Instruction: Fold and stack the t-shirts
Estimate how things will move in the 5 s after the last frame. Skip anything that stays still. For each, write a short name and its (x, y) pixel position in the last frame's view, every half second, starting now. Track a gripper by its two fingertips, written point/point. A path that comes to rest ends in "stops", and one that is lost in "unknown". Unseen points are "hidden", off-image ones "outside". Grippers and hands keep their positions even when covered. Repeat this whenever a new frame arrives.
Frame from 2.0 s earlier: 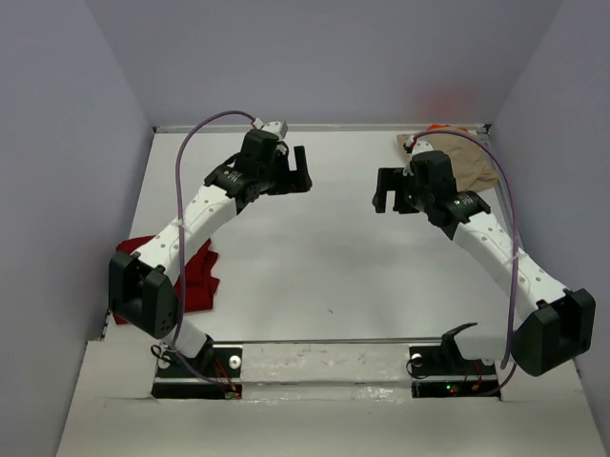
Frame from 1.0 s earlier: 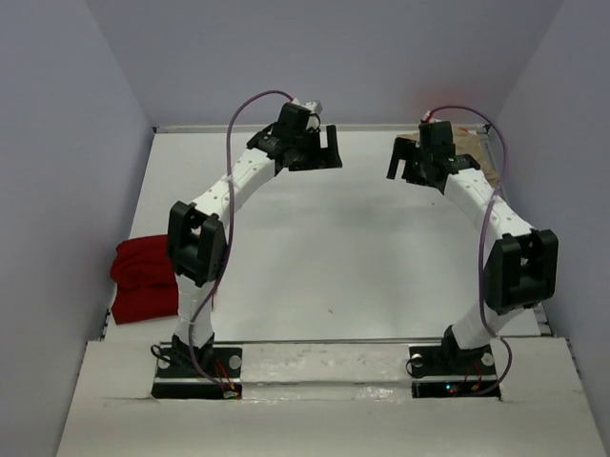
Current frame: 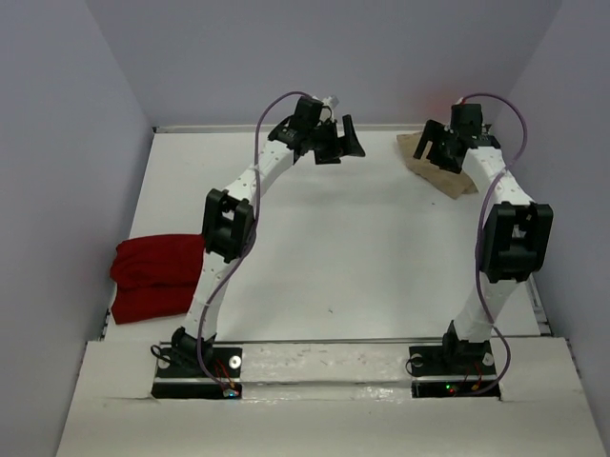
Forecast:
tan t-shirt: (446, 160) (446, 160) (446, 160) (446, 160) (446, 160) (445, 159) (444, 158) (442, 142) (433, 137) (370, 165) (329, 213)
robot's left gripper: (342, 161)/(364, 154) (340, 187)/(362, 180) (342, 184)/(365, 179) (340, 177)/(364, 172) (337, 182)/(361, 178) (339, 180)/(362, 176) (345, 183)/(368, 180) (342, 189)/(366, 186) (342, 193)/(365, 191) (325, 190)/(351, 188) (288, 167)/(322, 167)
robot's right gripper: (418, 157)/(442, 166) (452, 157)/(475, 170) (469, 164)/(490, 178) (462, 170)/(476, 180) (456, 183)/(468, 192) (460, 184)/(460, 184) (459, 173)/(459, 173) (463, 98)/(463, 98) (454, 73)/(454, 73) (354, 92)/(354, 92) (381, 162)/(381, 162)

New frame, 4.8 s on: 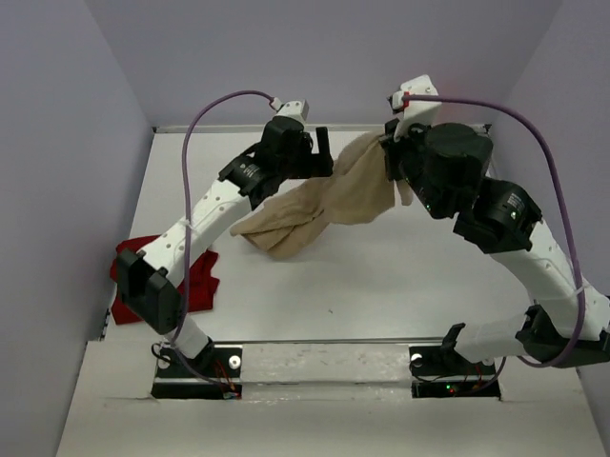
tan t-shirt: (329, 198) (330, 231) (337, 254) (350, 256) (353, 258) (357, 259) (357, 259) (353, 258) (338, 261) (323, 265) (319, 267)
robot's left gripper: (298, 163)/(331, 162) (266, 185)/(301, 184) (281, 196)/(313, 196) (290, 203)/(321, 205) (285, 203)/(315, 204) (302, 237)/(313, 236) (317, 253)/(317, 253) (311, 256)/(311, 256) (273, 257)/(273, 257) (253, 271)/(253, 271) (271, 252)/(293, 249)
robot's right gripper: (384, 134)/(384, 134) (378, 192)/(378, 192) (416, 211)/(416, 211) (425, 220)/(425, 220) (405, 224)/(434, 228) (398, 177)/(398, 177) (401, 169)/(401, 169) (409, 167)/(409, 167) (405, 163)/(405, 163) (390, 176)/(390, 176) (372, 192)/(377, 191)

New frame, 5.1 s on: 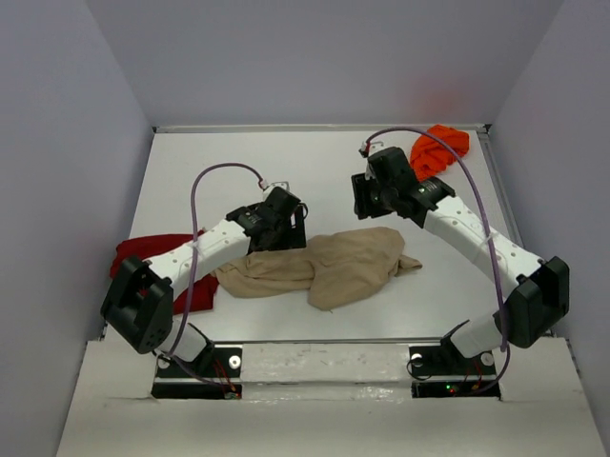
robot's left gripper: (272, 245)/(300, 242) (275, 231)/(304, 228) (276, 221)/(307, 217) (277, 223)/(307, 220) (277, 223)/(307, 221) (273, 219)/(303, 216) stops
robot's right gripper: (355, 209)/(369, 206) (350, 214)/(350, 214) (353, 214)/(353, 214) (367, 248)/(379, 248) (370, 277)/(388, 278) (367, 275)/(383, 276) (378, 271)/(395, 274) (378, 277)/(393, 280) (372, 273)/(384, 275) (373, 277)/(387, 280) (380, 286)/(380, 286)

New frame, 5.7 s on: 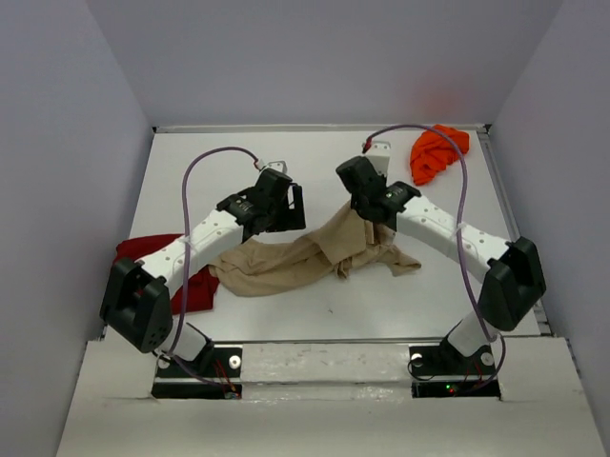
tan t-shirt: (316, 254) (332, 243) (347, 231) (362, 219) (362, 219) (362, 219) (362, 219) (360, 218) (347, 211) (333, 202) (326, 198)
robot's left gripper: (271, 224)/(301, 222) (272, 225)/(302, 222) (281, 210)/(310, 207) (285, 201)/(314, 197) (282, 200)/(311, 196) (277, 214)/(299, 211) (253, 205)/(272, 201) (262, 203)/(262, 203) (243, 159)/(243, 159) (214, 177)/(239, 168) (246, 166)/(276, 159)
robot's right gripper: (368, 193)/(368, 193) (419, 158)/(419, 158) (398, 155)/(398, 155) (413, 158)/(413, 158) (406, 153)/(427, 154) (374, 151)/(381, 151) (382, 206)/(386, 206) (383, 215)/(387, 215) (364, 244)/(366, 244) (363, 245)/(366, 244) (369, 256)/(385, 259)

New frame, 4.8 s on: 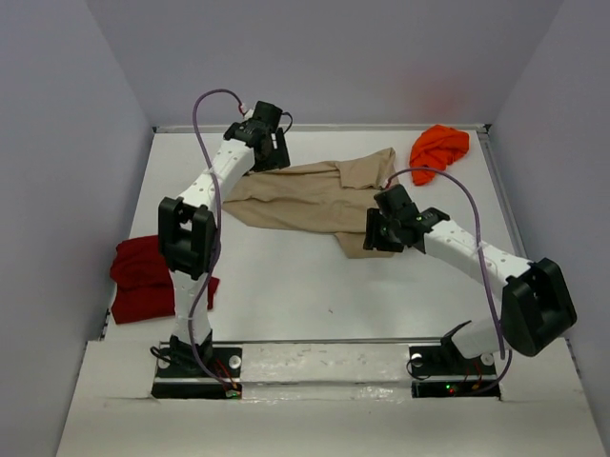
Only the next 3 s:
robot's left gripper: (247, 173)/(277, 167) (254, 182)/(282, 175) (269, 176)/(298, 170) (266, 178)/(295, 172) (268, 200)/(298, 196) (265, 215)/(295, 212) (262, 217)/(293, 214)
robot's right gripper: (365, 246)/(380, 247) (372, 258)/(387, 264) (377, 246)/(391, 254) (379, 242)/(379, 242) (390, 219)/(390, 219) (382, 244)/(382, 244) (373, 252)/(373, 252)

